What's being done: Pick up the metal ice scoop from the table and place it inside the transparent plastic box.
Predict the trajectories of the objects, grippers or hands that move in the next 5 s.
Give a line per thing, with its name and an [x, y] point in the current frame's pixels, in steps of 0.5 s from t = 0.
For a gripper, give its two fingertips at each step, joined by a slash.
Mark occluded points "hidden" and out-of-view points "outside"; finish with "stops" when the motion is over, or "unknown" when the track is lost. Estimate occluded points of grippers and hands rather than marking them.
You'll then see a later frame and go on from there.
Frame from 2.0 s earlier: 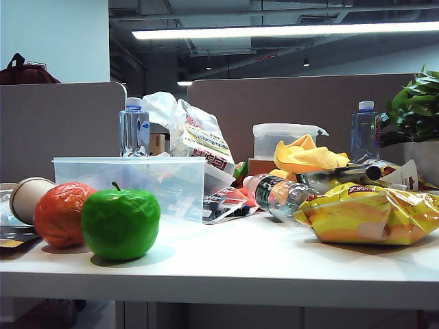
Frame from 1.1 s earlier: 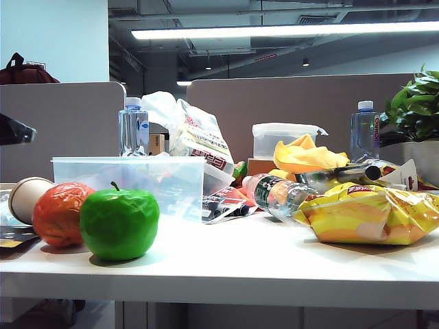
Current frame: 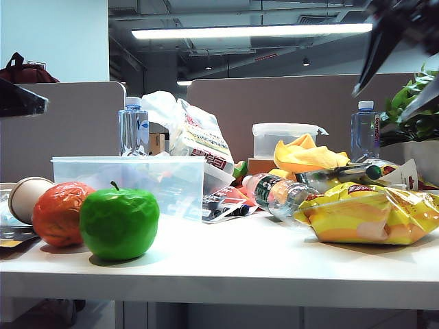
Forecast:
metal ice scoop: [332, 179] [332, 179] [332, 179] [329, 180] [350, 174] [368, 117] [368, 67] [247, 63] [142, 98] [128, 111] [128, 136]
yellow cloth: [307, 158] [307, 158] [306, 158] [300, 160] [303, 163] [302, 153] [293, 166] stops
clear bottle with red and green label: [281, 196] [281, 196] [280, 196] [271, 196] [269, 199] [270, 200] [272, 202] stops
right gripper: [355, 95]/[401, 119] [327, 154]/[375, 162] [333, 179]/[376, 176] [344, 187]/[366, 180] [369, 179]/[382, 175] [387, 121]/[399, 119] [388, 72]/[401, 70] [261, 71]/[273, 71] [159, 117]/[171, 120] [150, 136]/[162, 137] [151, 151]/[165, 151]

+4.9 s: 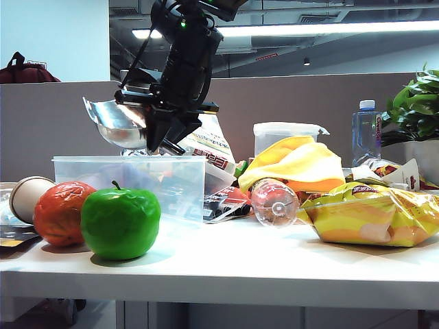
metal ice scoop: [127, 127] [131, 174] [132, 191] stops
right gripper: [151, 152]/[163, 151] [151, 148]/[170, 148] [167, 116]/[170, 116] [183, 73]/[187, 73] outside outside outside outside outside outside outside

